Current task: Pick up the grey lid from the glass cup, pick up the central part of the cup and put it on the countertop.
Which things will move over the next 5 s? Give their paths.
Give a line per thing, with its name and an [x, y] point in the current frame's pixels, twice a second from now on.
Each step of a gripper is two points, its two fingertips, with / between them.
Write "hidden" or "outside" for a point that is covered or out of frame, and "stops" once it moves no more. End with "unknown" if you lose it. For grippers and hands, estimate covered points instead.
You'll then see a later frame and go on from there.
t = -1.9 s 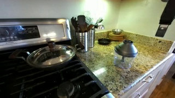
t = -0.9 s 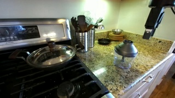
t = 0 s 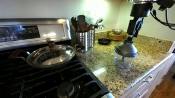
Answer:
grey conical lid: [126, 49] [126, 49] [126, 49] [126, 45] [126, 40] [126, 35] [119, 38] [111, 49] [108, 54] [105, 59] [104, 61]
gripper: [134, 37]/[129, 41] [132, 39]/[126, 43] [129, 41]/[125, 44] [128, 41]/[125, 44] [128, 37]/[125, 39] [128, 27]/[125, 29] [120, 29]/[117, 32] [112, 40]/[109, 44] [105, 47]/[103, 51] [104, 52]/[101, 55] [105, 53]/[103, 57]

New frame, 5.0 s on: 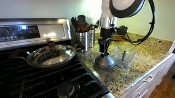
gripper: [105, 53]/[103, 57] [105, 52]/[102, 56] [107, 43]/[104, 48] [117, 34]/[113, 38] [123, 38]/[120, 40] [128, 44]/[124, 46] [129, 48]/[125, 50] [127, 50]/[124, 51] [126, 52]/[123, 54] [125, 54]/[123, 54] [125, 54]/[124, 54]

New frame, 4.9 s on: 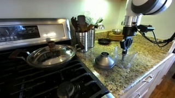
grey chopper blade shaft: [123, 57] [124, 56] [127, 48] [128, 40] [125, 44] [122, 53] [118, 62] [116, 68] [115, 70] stops
gripper: [125, 54]/[124, 54] [125, 53]/[124, 53] [129, 45]/[128, 46] [131, 35]/[130, 35] [127, 38]/[126, 38] [124, 49]/[123, 50] [120, 59]/[119, 60] [117, 66]/[116, 66] [117, 65]/[114, 67] [120, 54]/[114, 59] [130, 41]/[123, 45]

